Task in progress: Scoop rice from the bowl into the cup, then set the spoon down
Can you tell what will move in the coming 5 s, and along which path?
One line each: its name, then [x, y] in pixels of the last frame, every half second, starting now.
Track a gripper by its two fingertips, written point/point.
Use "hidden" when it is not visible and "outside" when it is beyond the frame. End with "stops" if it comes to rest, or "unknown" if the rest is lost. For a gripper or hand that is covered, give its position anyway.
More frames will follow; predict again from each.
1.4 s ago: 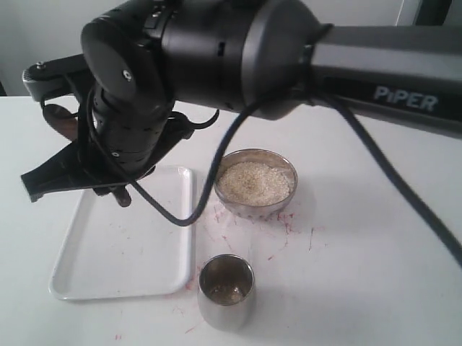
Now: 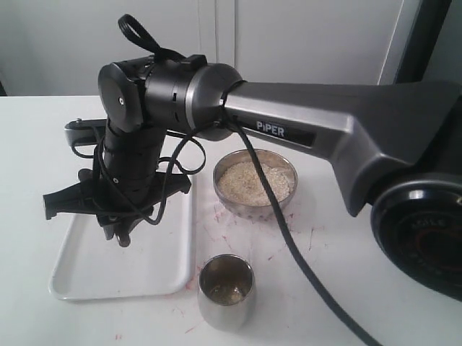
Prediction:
brown wooden spoon: [103, 205] [115, 215] [125, 222] [128, 223] [129, 225] [123, 230] stops
robot's right gripper: [108, 235]/[122, 231] [119, 255]/[132, 252] [131, 249]/[144, 246] [131, 246]/[144, 243] [133, 252]/[145, 249] [130, 249]/[145, 246] [124, 251]/[150, 245] [113, 188]/[113, 188] [155, 129]/[155, 129] [237, 103]/[237, 103] [298, 128]/[298, 128]

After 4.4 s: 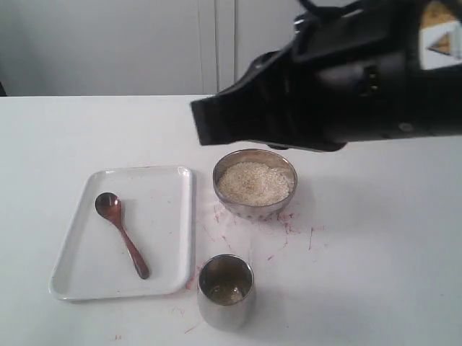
robot's right gripper: [220, 107]/[221, 107] [290, 117]/[291, 117] [329, 186]/[330, 186] [348, 255]/[348, 255] [352, 271]/[352, 271] [358, 284]/[358, 284] [409, 294]/[409, 294] [453, 249]/[453, 249] outside outside outside

